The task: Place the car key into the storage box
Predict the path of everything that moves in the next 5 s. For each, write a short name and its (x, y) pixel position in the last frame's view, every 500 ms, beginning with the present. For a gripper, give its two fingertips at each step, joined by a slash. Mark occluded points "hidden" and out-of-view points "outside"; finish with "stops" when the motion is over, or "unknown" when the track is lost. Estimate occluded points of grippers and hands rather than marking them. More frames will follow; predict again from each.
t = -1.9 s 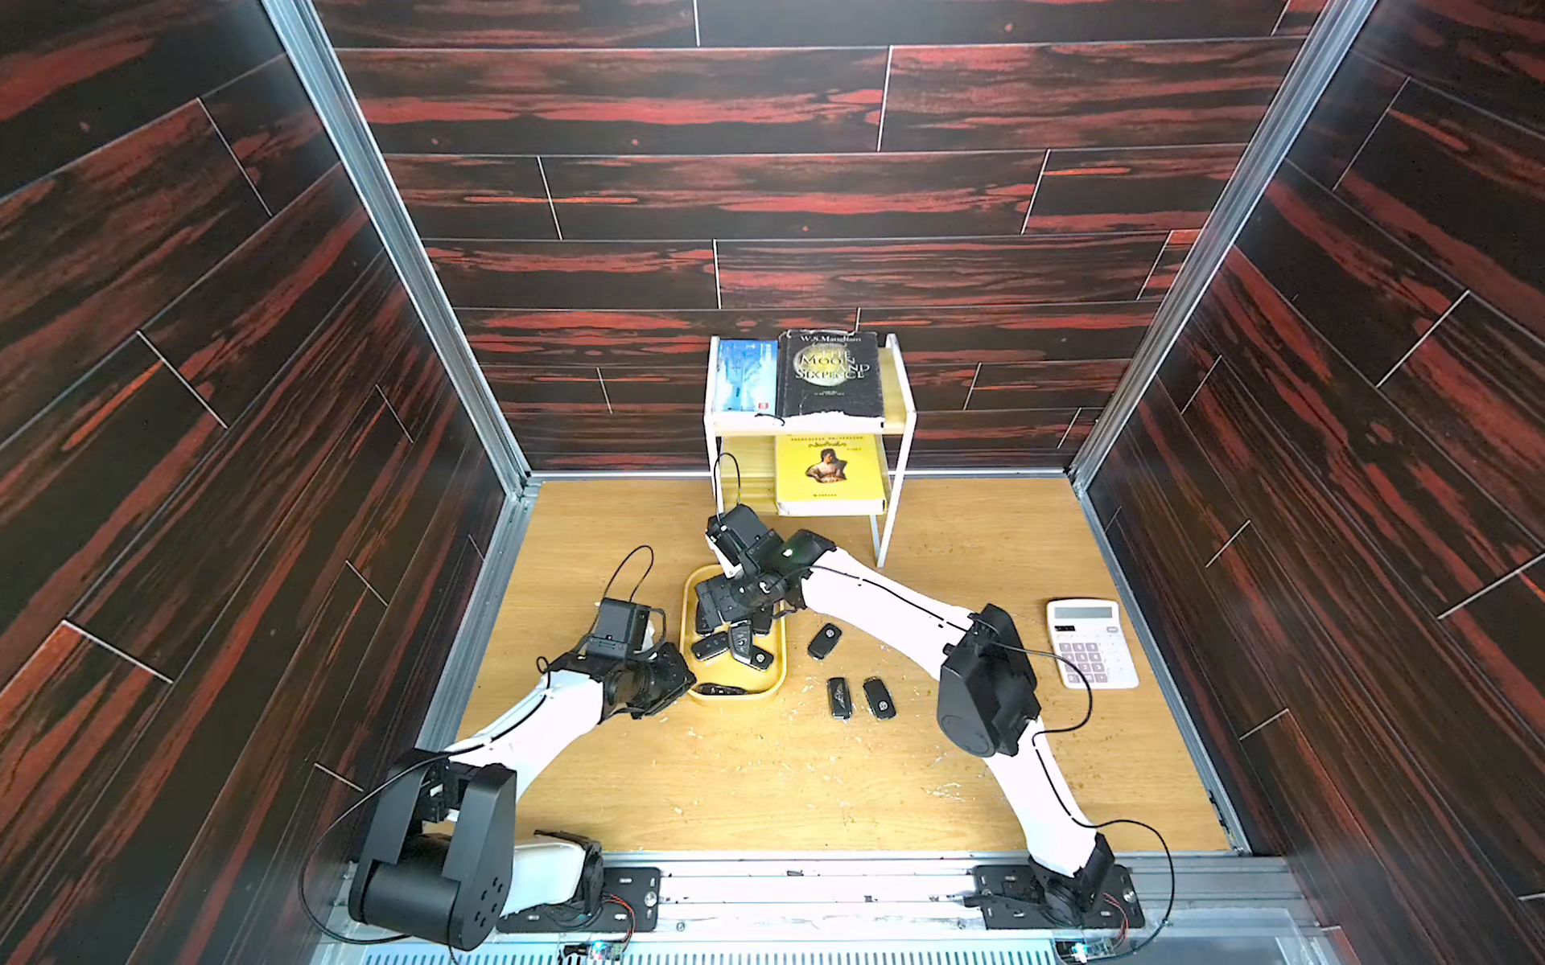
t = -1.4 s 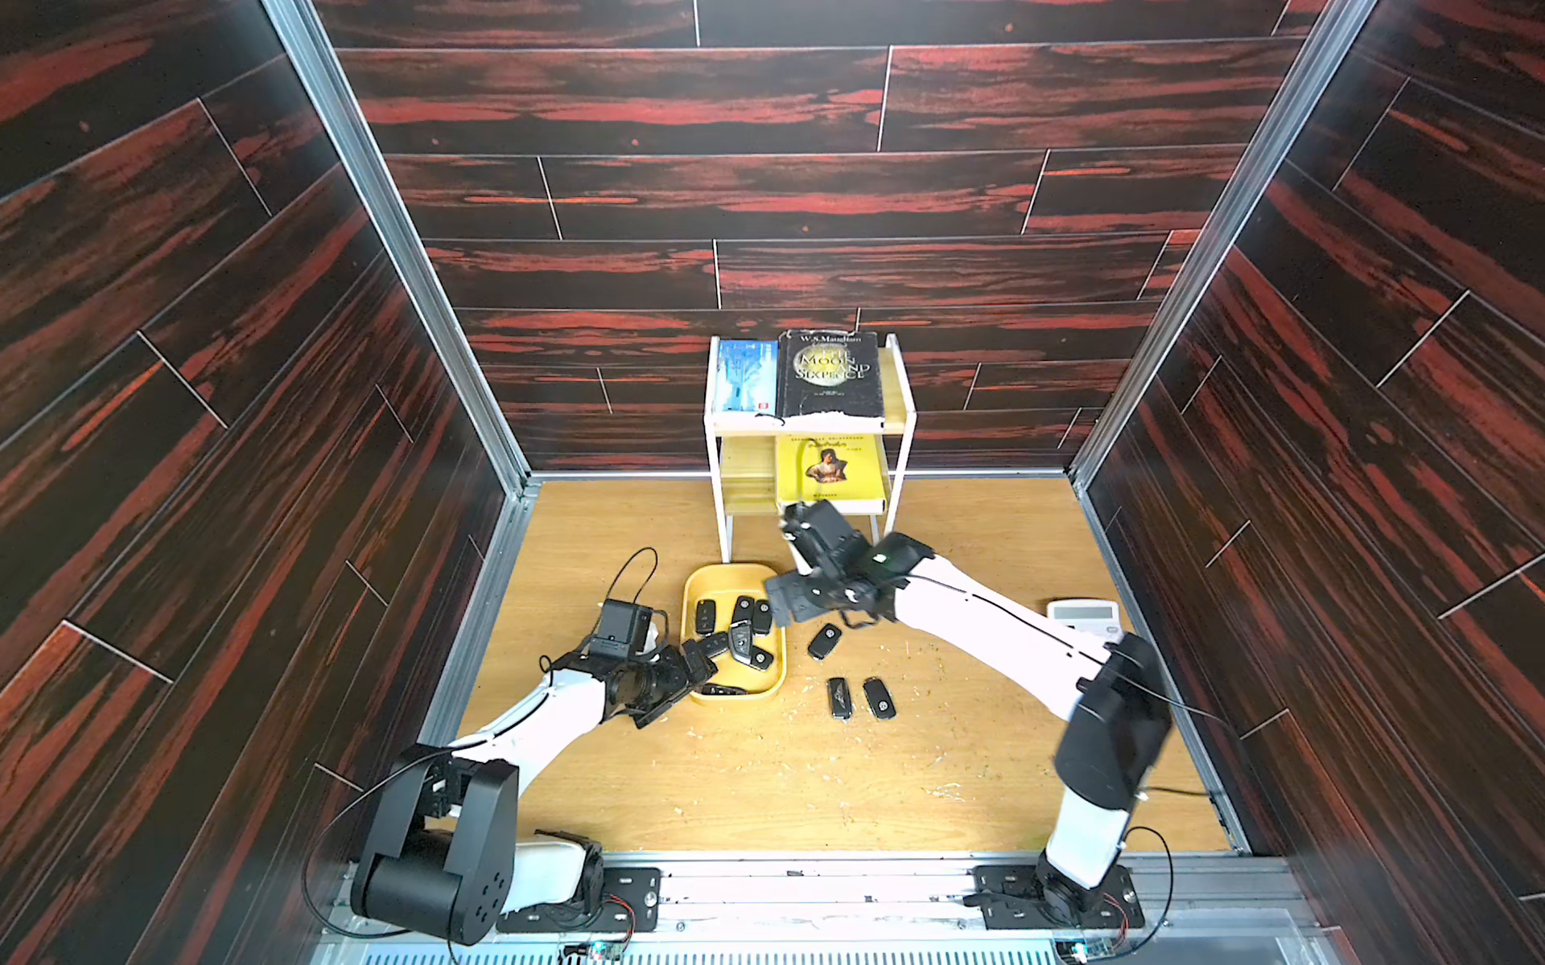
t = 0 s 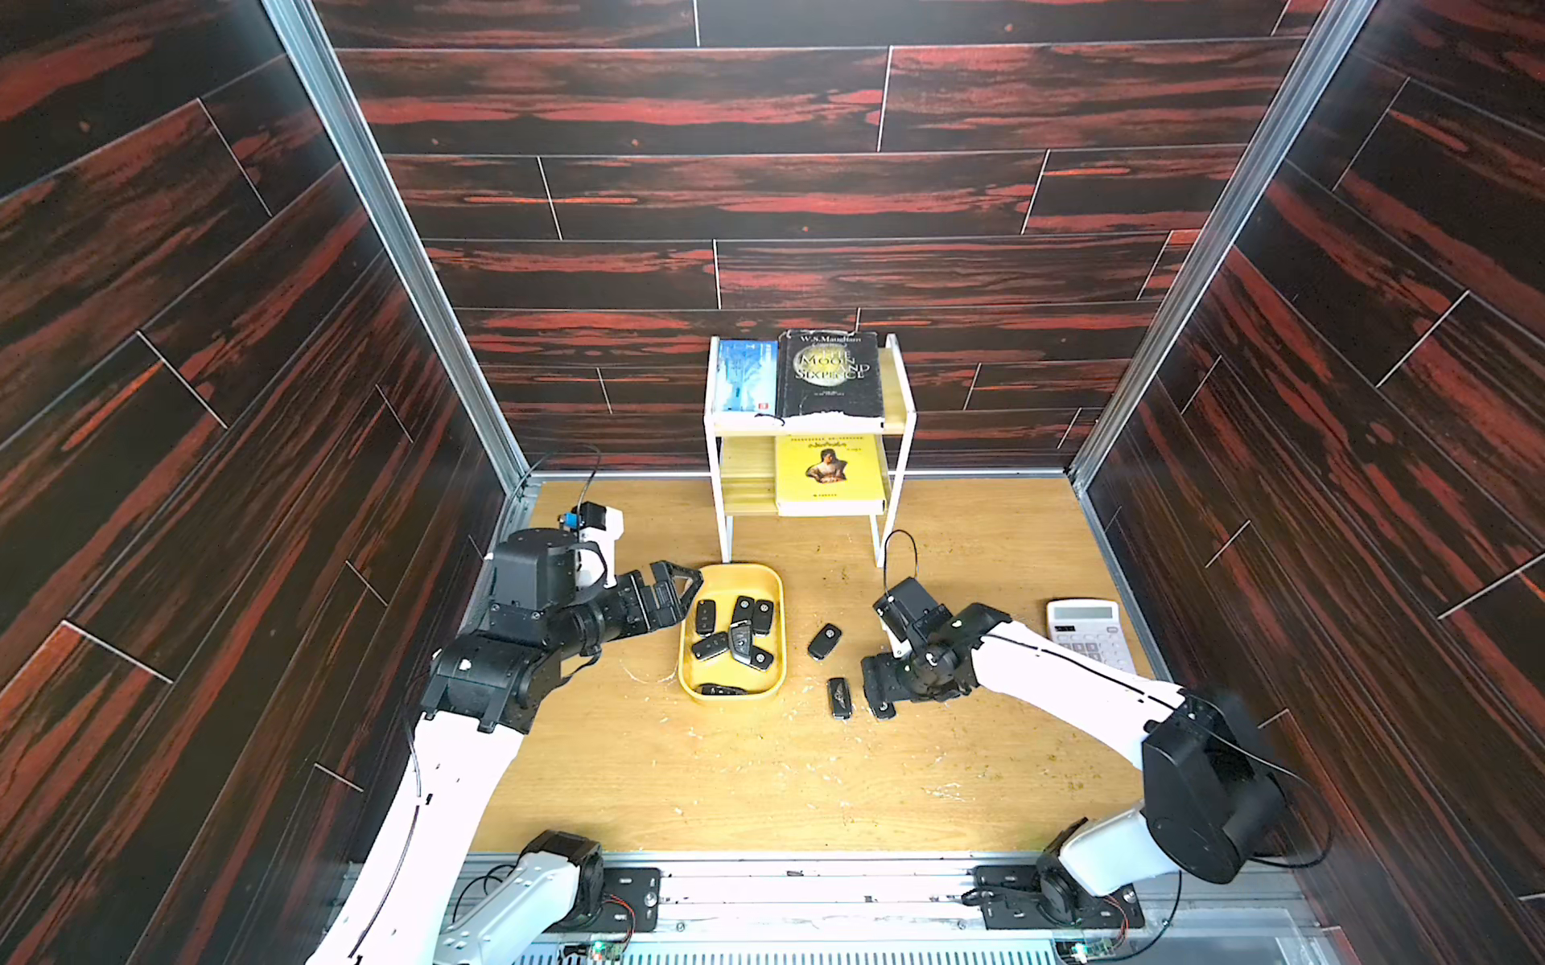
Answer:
black car key fob: (879, 697) (879, 697) (879, 697) (879, 697) (875, 686) (858, 635) (838, 613) (824, 622) (823, 619) hidden hidden
robot's left gripper: (646, 592)/(700, 578) (650, 600)/(703, 584) (655, 600)/(707, 583) (656, 598)/(708, 581) (659, 574)/(709, 564) (743, 556)/(795, 585) (737, 616)/(777, 690) (773, 594)/(808, 671) (798, 584)/(831, 664) (816, 581)/(847, 664) (819, 583)/(847, 661)
robot's right gripper: (867, 693)/(918, 687) (867, 706)/(916, 698) (867, 700)/(900, 692) (875, 700)/(886, 697) (864, 687)/(883, 682) (851, 634)/(870, 630) (834, 614)/(845, 612) (819, 623)/(819, 625) stops

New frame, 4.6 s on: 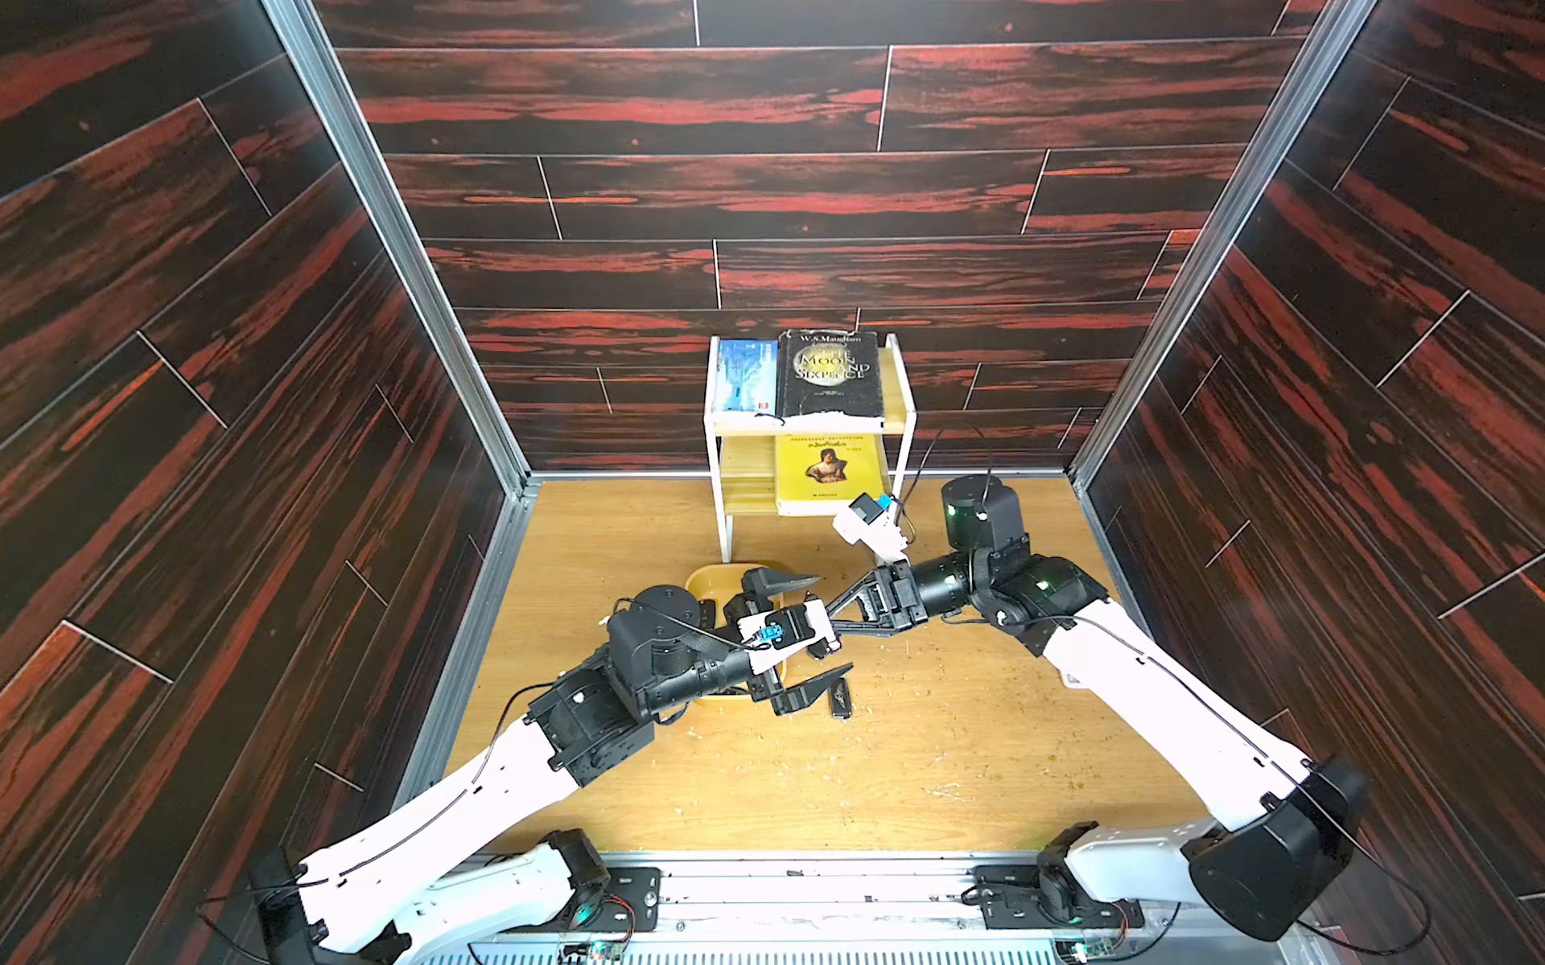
black car key fob: hidden hidden hidden hidden (818, 639) (781, 649) hidden hidden hidden hidden hidden
robot's left gripper: (818, 580)/(849, 664) (819, 584)/(847, 660) (818, 589)/(845, 661) (820, 595)/(843, 657) (815, 601)/(838, 663) (757, 607)/(792, 659) (715, 622)/(758, 657) (720, 612)/(763, 625) (715, 614)/(757, 619) (718, 619)/(758, 622) (721, 607)/(760, 608)
robot's right gripper: (817, 622)/(816, 624) (817, 622)/(816, 624) (817, 623)/(817, 625) (818, 626)/(817, 628) (815, 621)/(813, 627) (804, 615)/(804, 624) (820, 601)/(824, 613) (848, 610)/(863, 623) (863, 608)/(879, 620) (869, 611)/(885, 625) (870, 621)/(887, 636)

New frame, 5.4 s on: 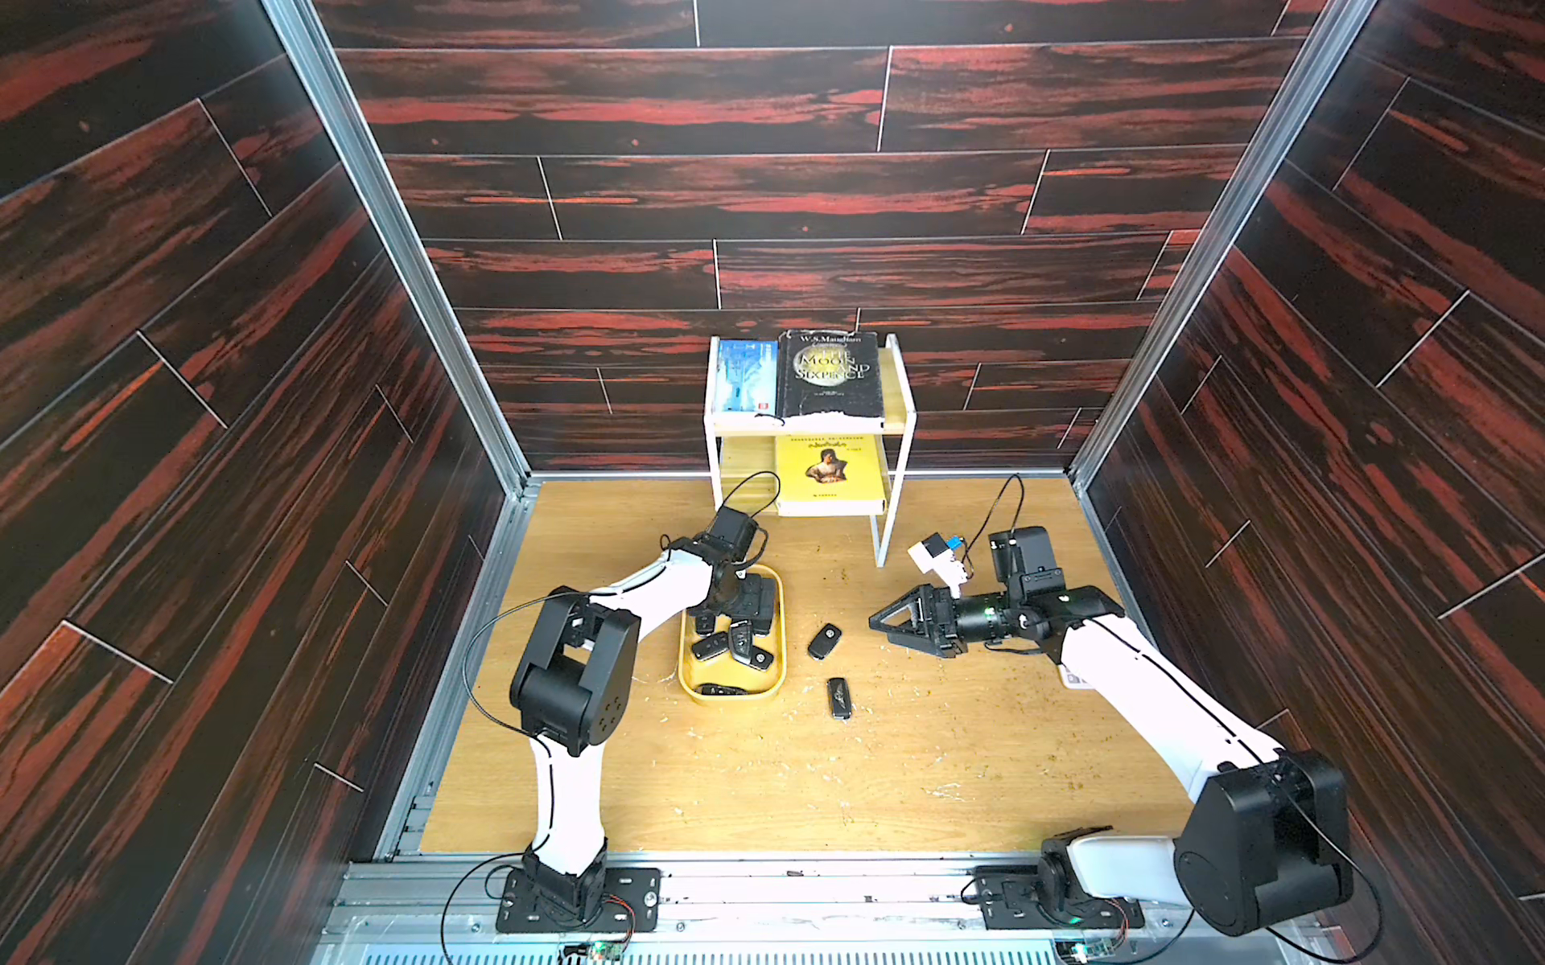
black car key fob: (840, 697) (840, 697) (840, 697) (840, 697) (840, 697) (840, 684) (846, 656) (864, 647) (888, 654) stops
robot's left gripper: (715, 604)/(766, 607) (718, 601)/(770, 602) (714, 572)/(771, 570) (692, 625)/(745, 630) (678, 696)/(730, 690) (692, 688)/(744, 687) (785, 649)/(821, 714) (848, 648)/(866, 724) (877, 616)/(897, 692) (884, 624)/(901, 690) (887, 629)/(902, 687)
robot's right gripper: (871, 622)/(889, 637) (883, 638)/(923, 645) (851, 692)/(899, 685) (824, 715)/(870, 703) (822, 709)/(860, 699) (830, 706)/(851, 700) (839, 665)/(857, 664) (861, 656)/(870, 658) (881, 659)/(888, 664) stops

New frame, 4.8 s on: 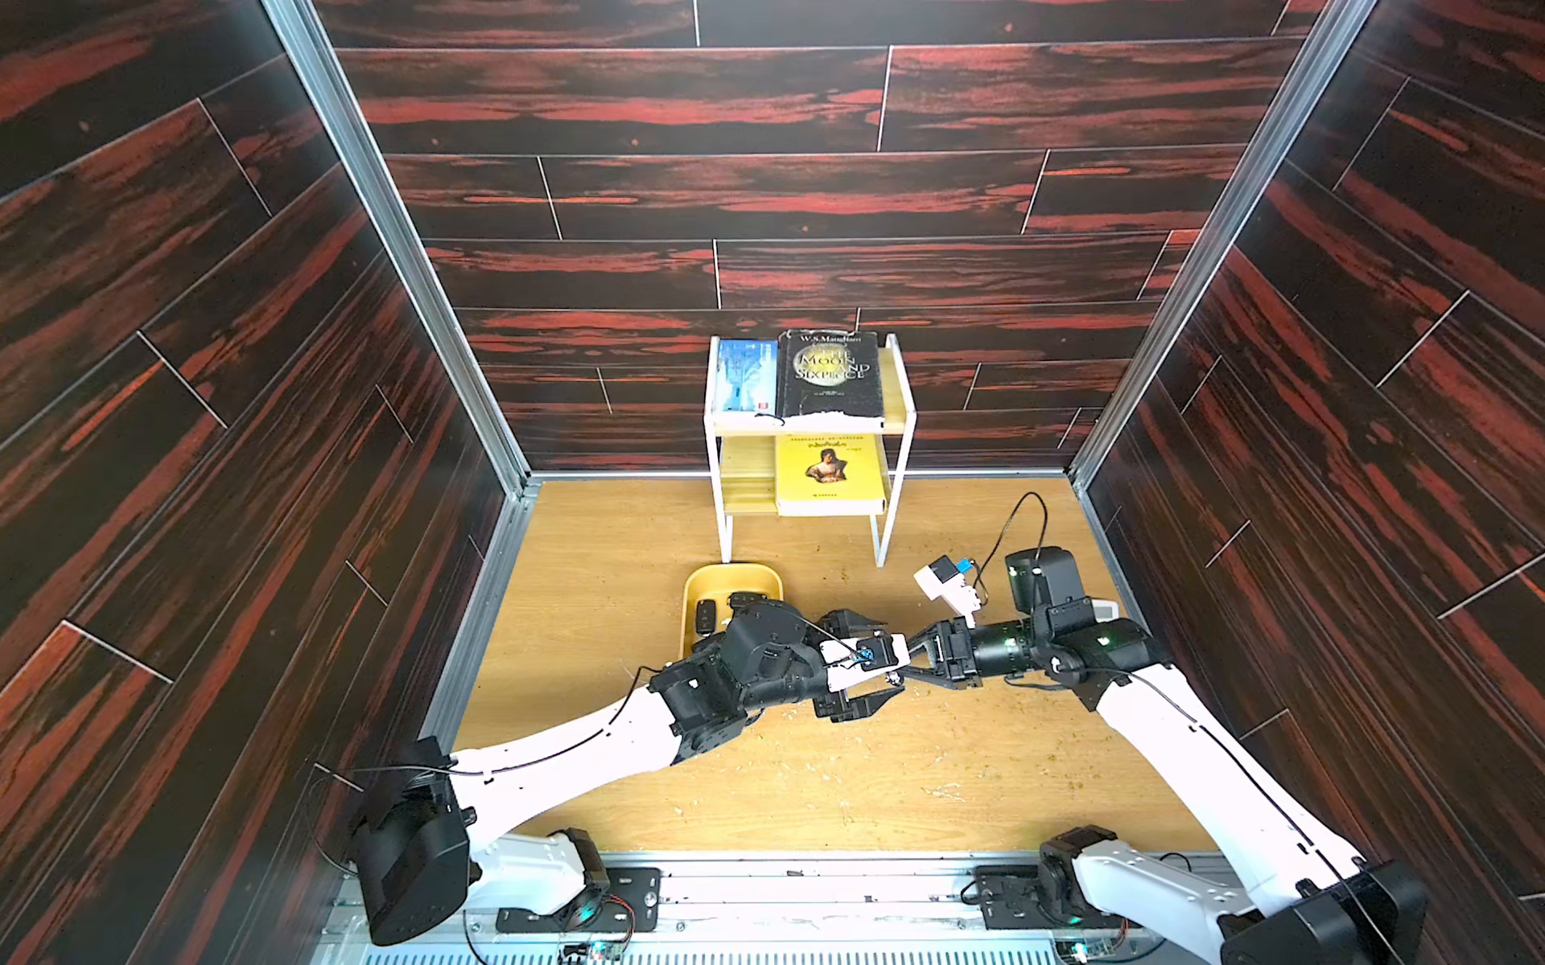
black car key fob: (891, 659) (891, 659) (884, 663) hidden hidden hidden hidden hidden hidden hidden (746, 589)
robot's left gripper: (886, 627)/(901, 687) (887, 630)/(902, 687) (872, 630)/(892, 684) (734, 605)/(774, 645) (695, 610)/(737, 629) (705, 601)/(746, 612) (698, 609)/(738, 619) (695, 610)/(743, 621) (699, 607)/(753, 617) (701, 579)/(758, 587) (672, 564)/(736, 574)
robot's right gripper: (883, 662)/(889, 667) (884, 663)/(890, 668) (879, 653)/(893, 664) (869, 626)/(882, 642) (864, 632)/(881, 649) (866, 638)/(893, 654) (871, 646)/(899, 660) (873, 650)/(902, 664) (875, 643)/(916, 652) (828, 648)/(878, 637) (822, 651)/(868, 626)

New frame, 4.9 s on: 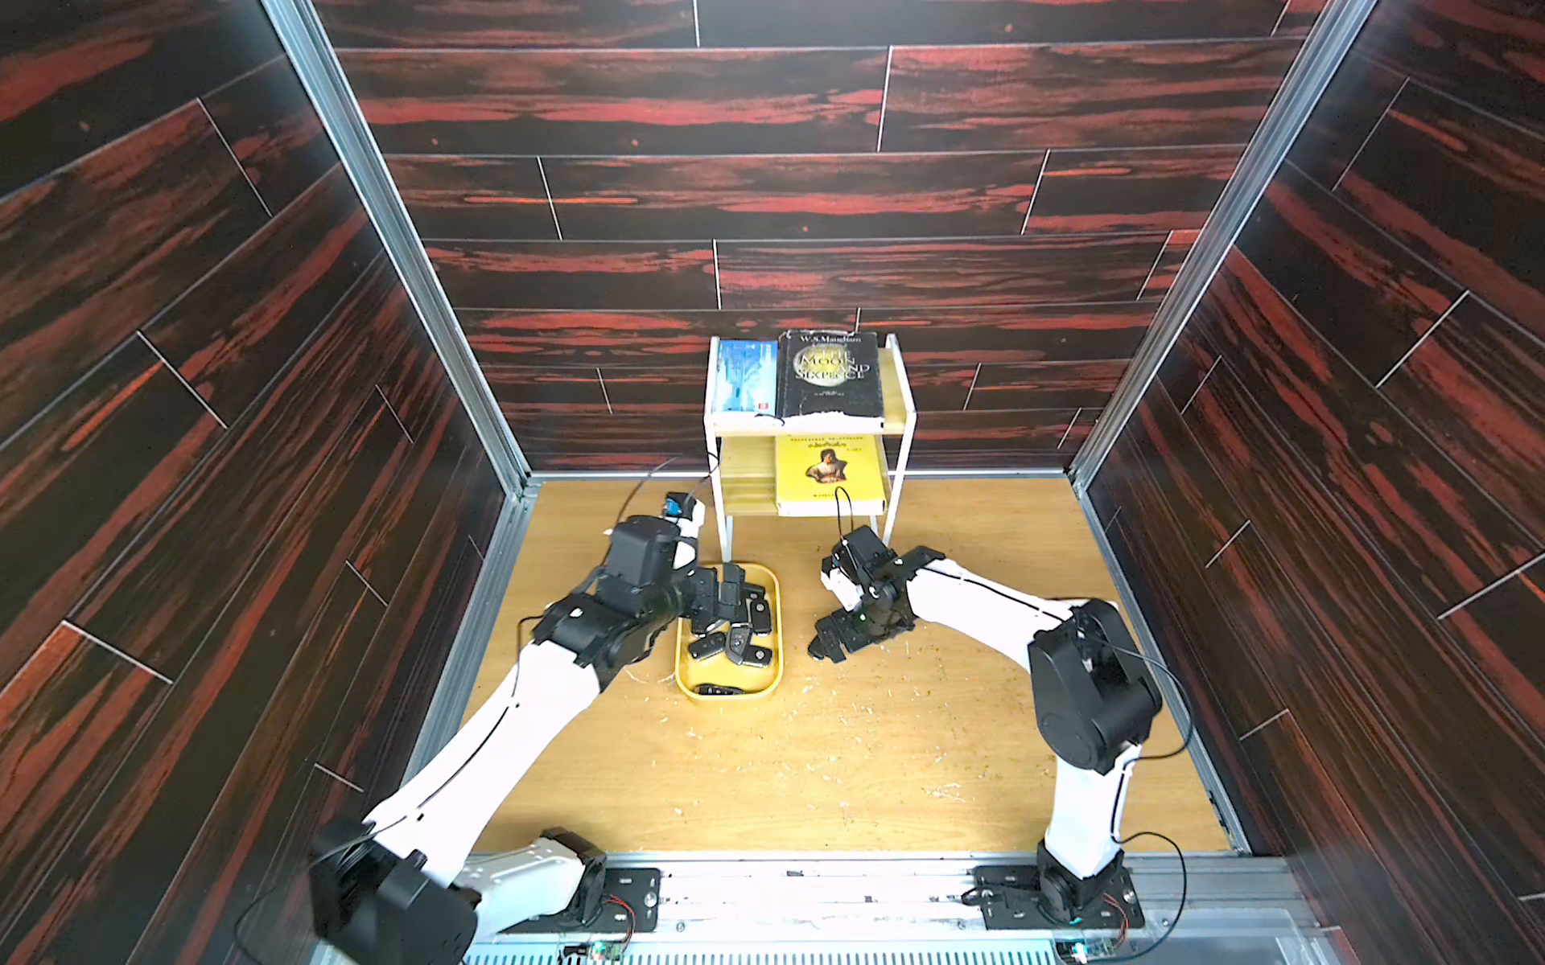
black car key fob: (823, 642) (823, 642) hidden hidden hidden hidden (811, 637) (800, 618) (818, 610) (848, 602) (870, 591)
robot's left gripper: (678, 565)/(741, 574) (674, 568)/(737, 580) (677, 569)/(739, 581) (680, 570)/(741, 583) (682, 570)/(743, 583) (675, 567)/(738, 577) (671, 577)/(732, 594) (691, 562)/(745, 609) (782, 605)/(801, 667) (834, 580)/(845, 638) (846, 547)/(875, 608)
robot's right gripper: (826, 652)/(873, 629) (811, 656)/(851, 624) (812, 666)/(849, 632) (807, 660)/(843, 626) (807, 657)/(841, 626) (813, 654)/(840, 631) (810, 655)/(840, 634) (786, 621)/(814, 607) (817, 603)/(836, 596) (839, 607)/(853, 600) (864, 596)/(872, 588)

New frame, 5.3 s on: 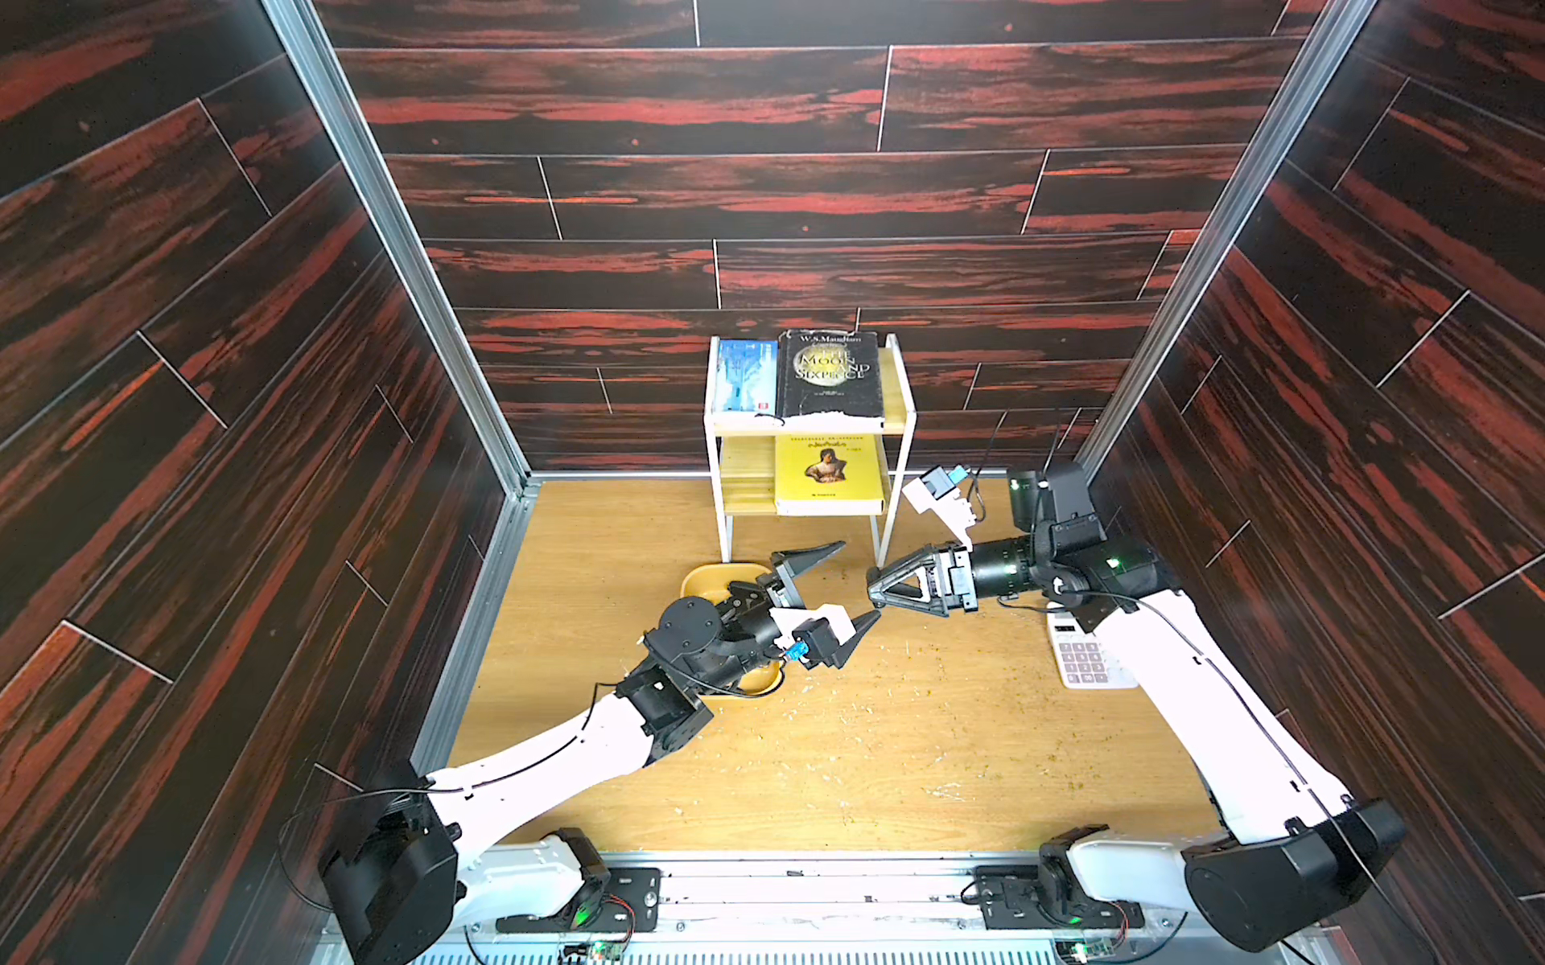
black car key fob: (879, 584) (879, 583) (880, 588) (882, 595) (884, 600) (881, 604) (854, 617) (806, 634) hidden hidden hidden
robot's left gripper: (843, 544)/(876, 610) (873, 569)/(897, 643) (886, 580)/(900, 624) (888, 577)/(903, 624) (895, 585)/(905, 616) (896, 586)/(905, 617) (864, 599)/(875, 629) (773, 601)/(793, 623) (727, 558)/(753, 568) (697, 623)/(720, 627) (712, 634)/(734, 636)
robot's right gripper: (871, 591)/(873, 583) (872, 589)/(871, 582) (873, 594)/(871, 589) (874, 594)/(872, 589) (880, 603)/(879, 597) (882, 605)/(879, 597) (872, 564)/(877, 559) (854, 547)/(868, 554) (867, 567)/(890, 569) (886, 620)/(928, 625) (889, 619)/(932, 623)

